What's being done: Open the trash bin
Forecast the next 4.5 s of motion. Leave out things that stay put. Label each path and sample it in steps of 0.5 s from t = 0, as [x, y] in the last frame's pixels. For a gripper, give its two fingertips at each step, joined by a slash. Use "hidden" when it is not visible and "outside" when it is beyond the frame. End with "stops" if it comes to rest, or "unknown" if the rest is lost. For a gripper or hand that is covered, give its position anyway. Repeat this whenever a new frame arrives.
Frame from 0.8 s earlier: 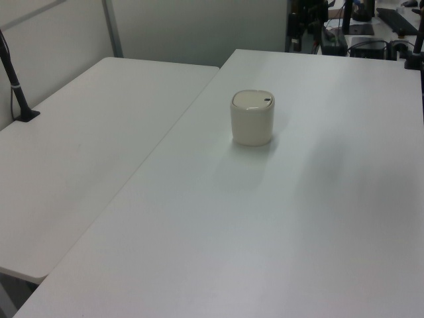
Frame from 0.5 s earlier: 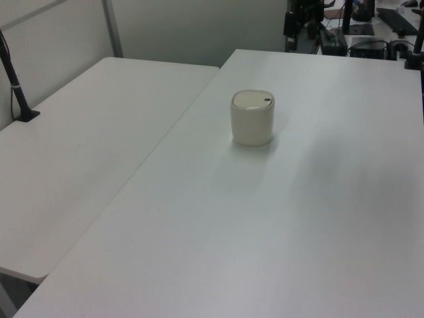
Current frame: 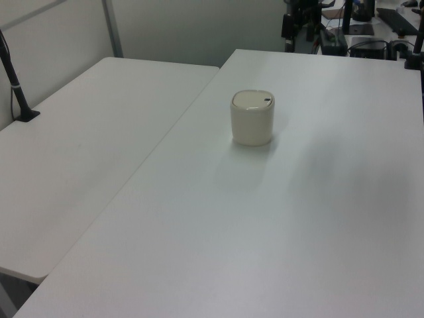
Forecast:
gripper: [309, 42]/[291, 52] [307, 45]/[293, 54] [295, 51]/[294, 52] [276, 71]/[276, 71] [271, 95]/[271, 95] [267, 99]/[267, 99] [265, 98]/[265, 98] [265, 99]/[265, 99] [264, 100]/[264, 100] [286, 73]/[285, 74]

